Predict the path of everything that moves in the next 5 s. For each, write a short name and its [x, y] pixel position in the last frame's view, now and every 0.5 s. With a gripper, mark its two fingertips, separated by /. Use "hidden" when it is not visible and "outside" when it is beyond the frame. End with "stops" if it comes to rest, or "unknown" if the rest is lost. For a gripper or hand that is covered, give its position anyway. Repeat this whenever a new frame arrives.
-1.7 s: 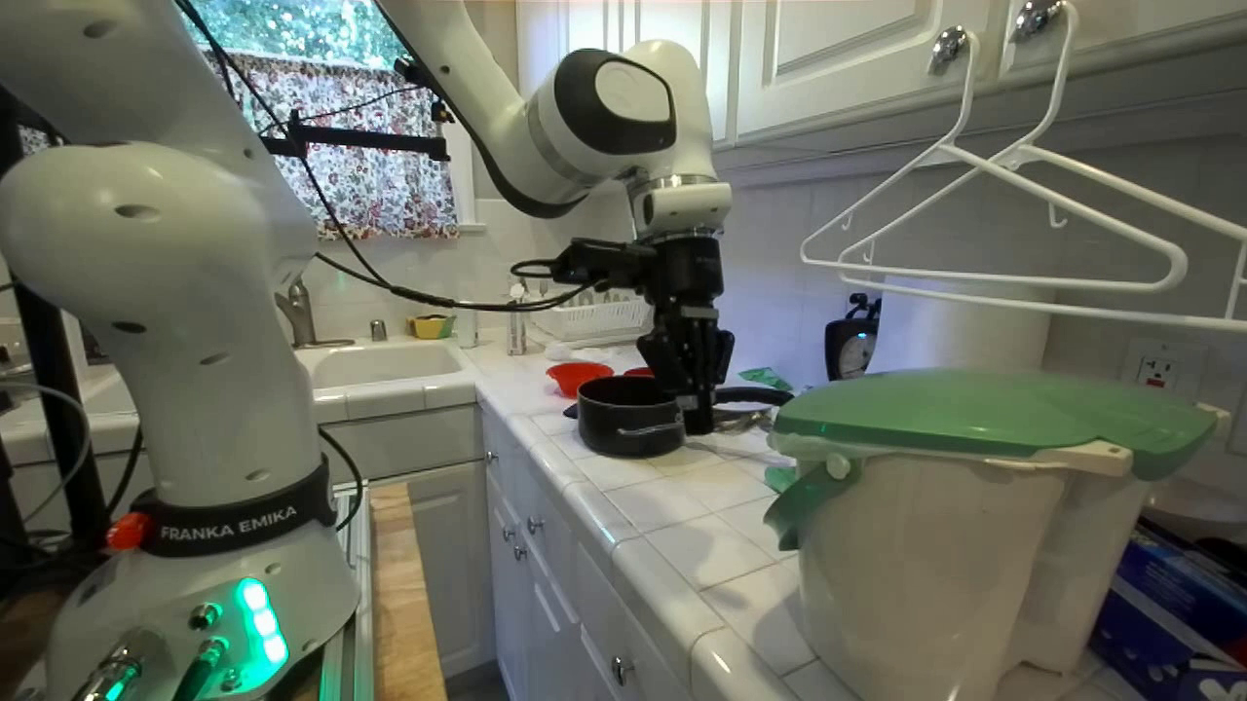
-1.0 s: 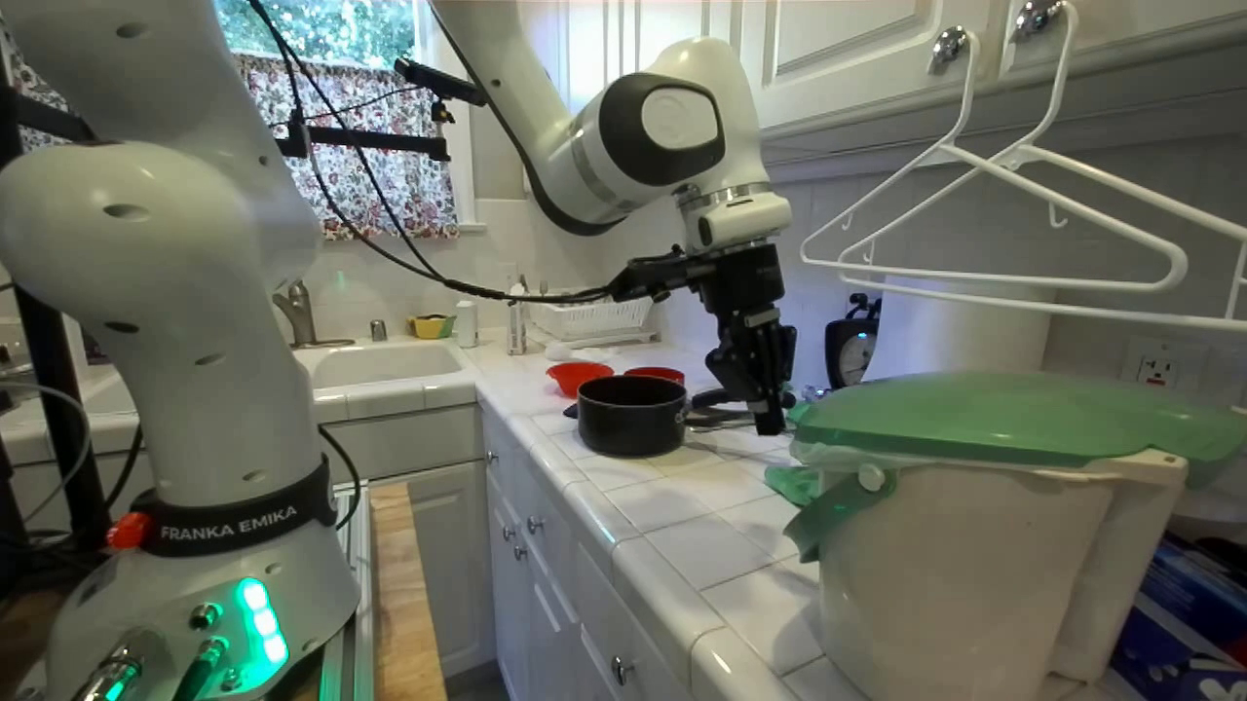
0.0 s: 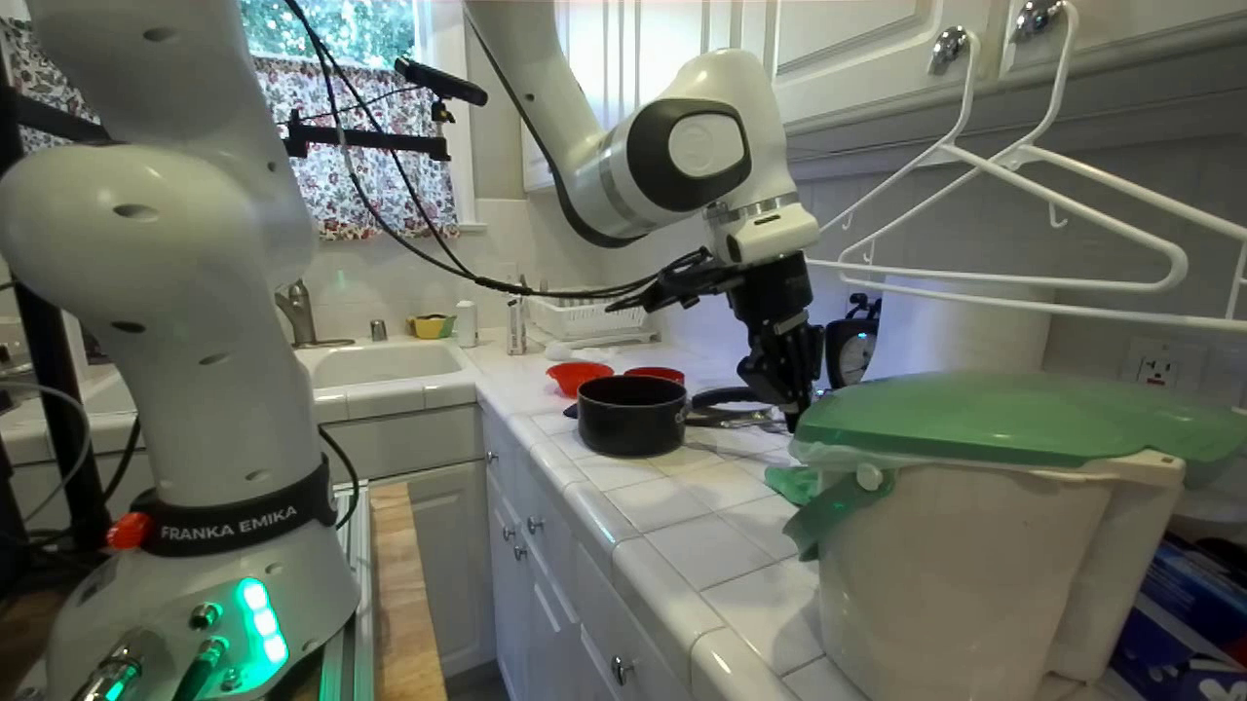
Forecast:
metal spoon: [787, 421] [794, 410] [801, 399] [809, 372] [809, 344] [801, 310] [799, 284] [807, 261] [816, 240] [830, 226] [834, 228]
white compost bin: [984, 565] [983, 565] [982, 565] [982, 563] [982, 559] [971, 553] [952, 551] [939, 554] [928, 557] [896, 565] [885, 573]
green bin lid: [1021, 419] [1020, 415] [1019, 411] [1021, 398] [1021, 387] [1017, 366] [1005, 340] [1012, 316] [1023, 292] [1038, 269] [1025, 272]
white plastic hanger: [984, 204] [984, 204] [984, 204] [984, 204] [984, 204] [988, 201] [908, 170] [937, 184] [984, 204] [981, 202] [998, 199]
white plastic hanger: [1068, 218] [1068, 218] [1068, 218] [1068, 218] [1068, 218] [1068, 195] [1139, 481] [1141, 555] [1130, 594] [1118, 600] [1118, 600]
gripper: [802, 430]/[804, 428] [805, 422]/[807, 419] [809, 412]/[812, 410] [820, 385]/[823, 382] [821, 357]/[824, 355] [814, 317]/[817, 315] [809, 288]/[813, 287] [806, 283]/[811, 282] [825, 246]/[832, 245] [842, 230]/[852, 228] [844, 231]/[855, 230]

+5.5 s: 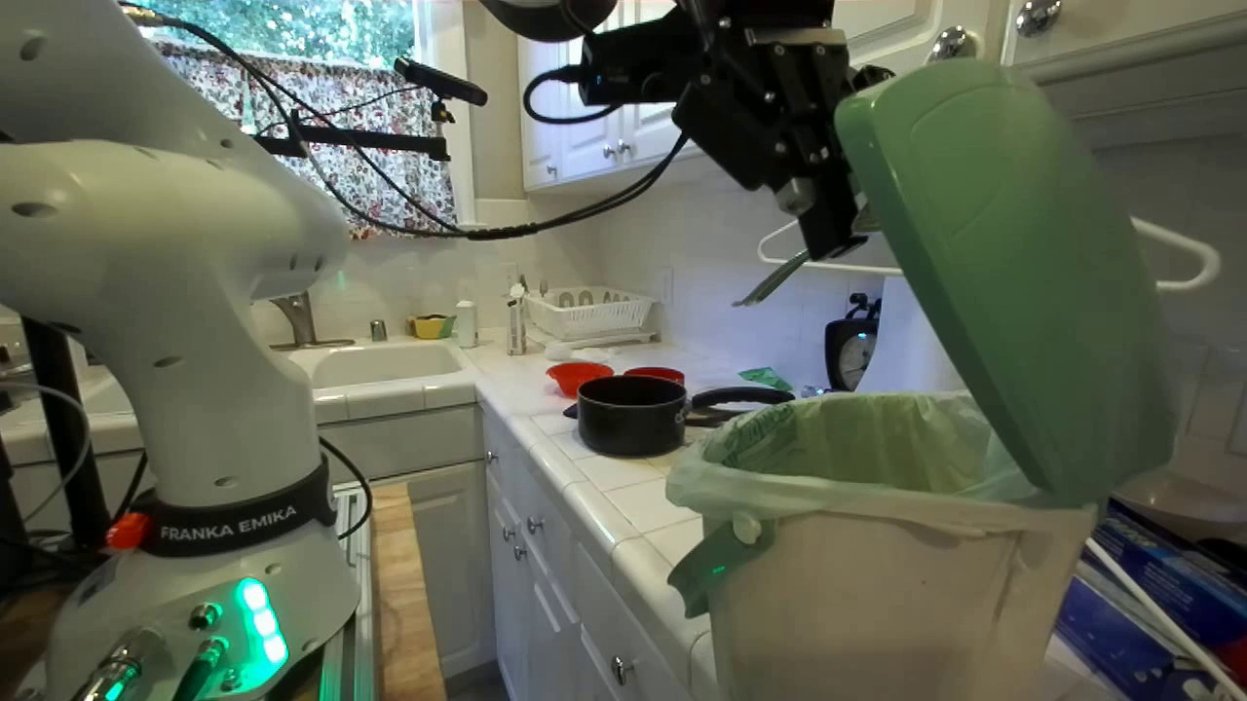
metal spoon: [832, 241] [835, 257] [838, 273] [850, 259] [874, 232] [913, 188] [924, 185] [957, 169] [983, 166] [1017, 158] [1043, 156]
white compost bin: [885, 573] [889, 573] [894, 573] [894, 573] [890, 573] [881, 573] [890, 576] [889, 573] [890, 574] [900, 580] [909, 582]
green bin lid: [1011, 280] [1000, 297] [990, 313] [986, 318] [995, 305] [1019, 269] [1037, 269] [1051, 236] [1073, 234] [1095, 241] [1160, 252]
white plastic hanger: [984, 204] [991, 202] [998, 199] [968, 203] [957, 206] [967, 204] [1017, 197] [953, 206] [1005, 200] [973, 206] [1025, 198]
gripper: [842, 250]/[852, 248] [848, 270]/[856, 269] [853, 278]/[860, 277] [857, 278]/[862, 277] [901, 222]/[907, 221] [947, 178]/[953, 177] [963, 175]/[970, 174] [1002, 146]/[1009, 145] [1030, 144]/[1037, 143] [1068, 143]/[1076, 142] [1078, 151]/[1086, 150]

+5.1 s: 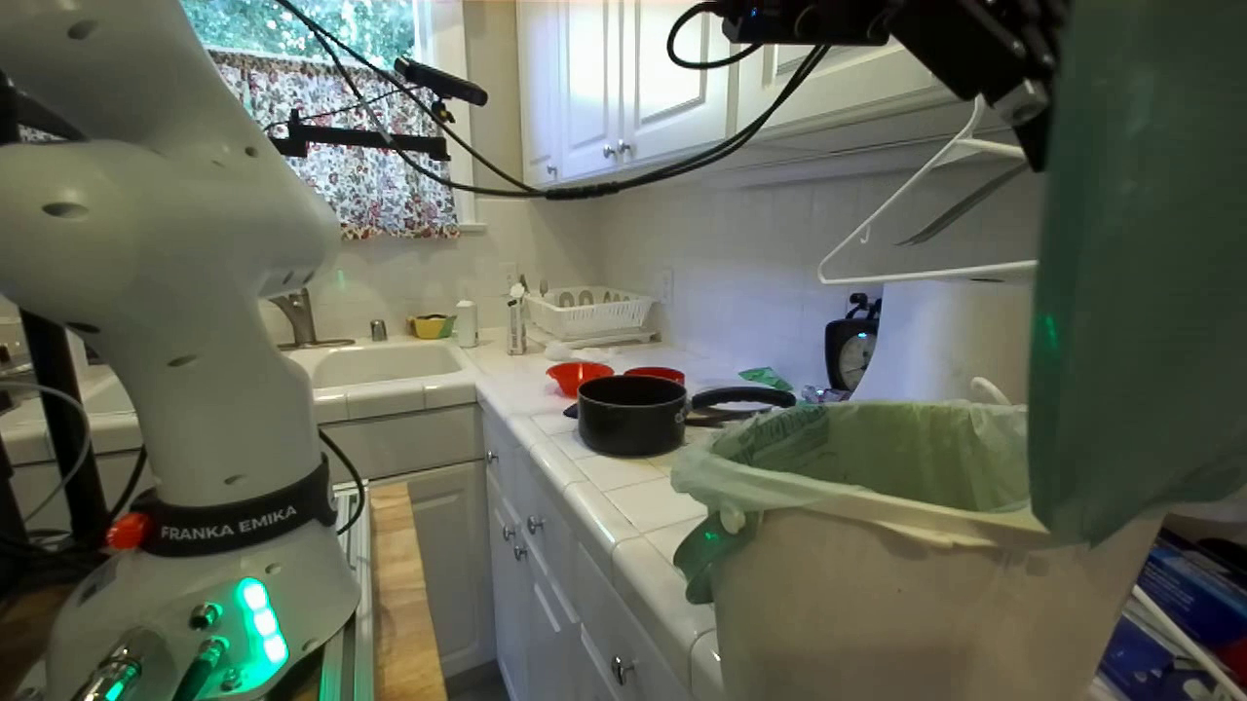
metal spoon: [1046, 156] [1043, 169] [1023, 202] [981, 241] [913, 269] [844, 296] [813, 337] [789, 381] [776, 407] hidden hidden
green bin lid: [1169, 253] [1133, 530] [1075, 627] stops
white plastic hanger: [1033, 197] [998, 201] [1020, 198] [957, 208] [965, 207] [974, 206] [974, 208] [1004, 203] stops
gripper: [1077, 155]/[1084, 154] [1053, 179]/[1060, 178] [1031, 218]/[1037, 217] [990, 246]/[995, 246] [913, 257]/[916, 256] [853, 297]/[854, 297] [821, 340]/[822, 339] [797, 390]/[798, 389] [771, 439]/[771, 437] [751, 481]/[752, 479] [738, 498]/[739, 496]

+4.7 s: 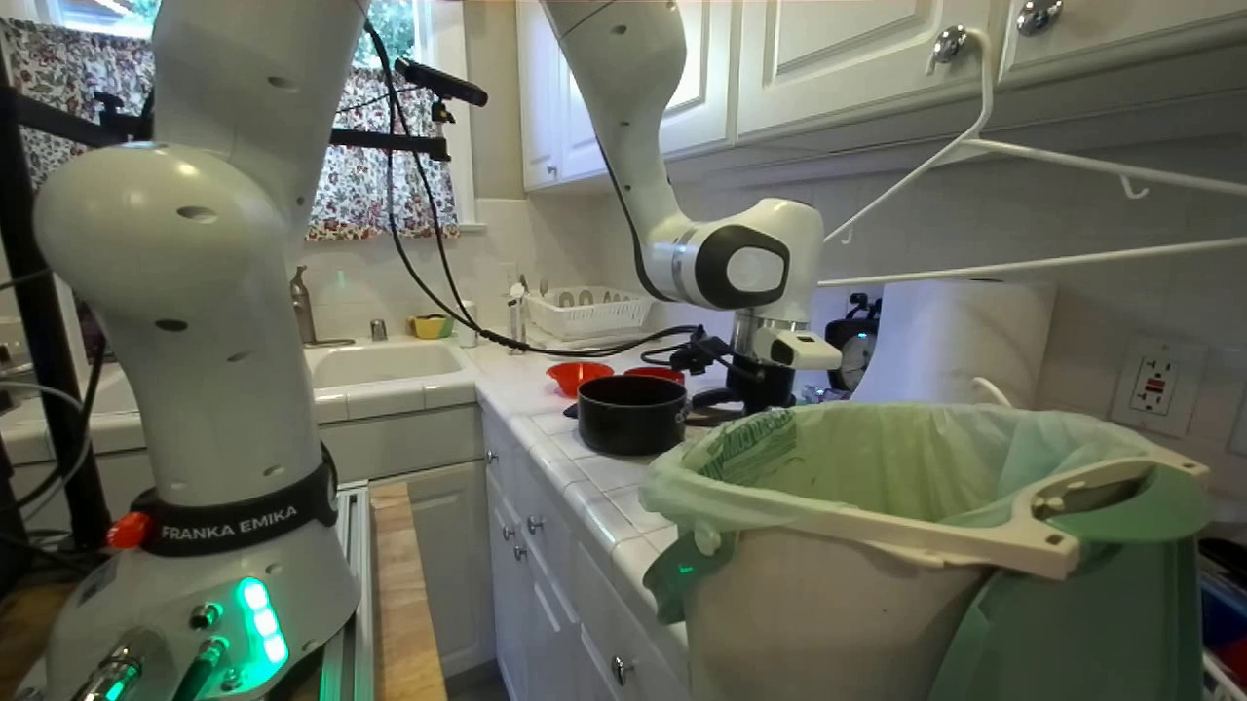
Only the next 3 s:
white plastic hanger: [1029, 199] [965, 210] [1025, 199] [963, 210] [1021, 201] stops
gripper: [742, 493]/[742, 492] [736, 501]/[738, 493] [739, 498]/[743, 478] [736, 458]/[744, 438] [733, 422]/[740, 409] [730, 387]/[737, 377] [725, 358]/[733, 350]

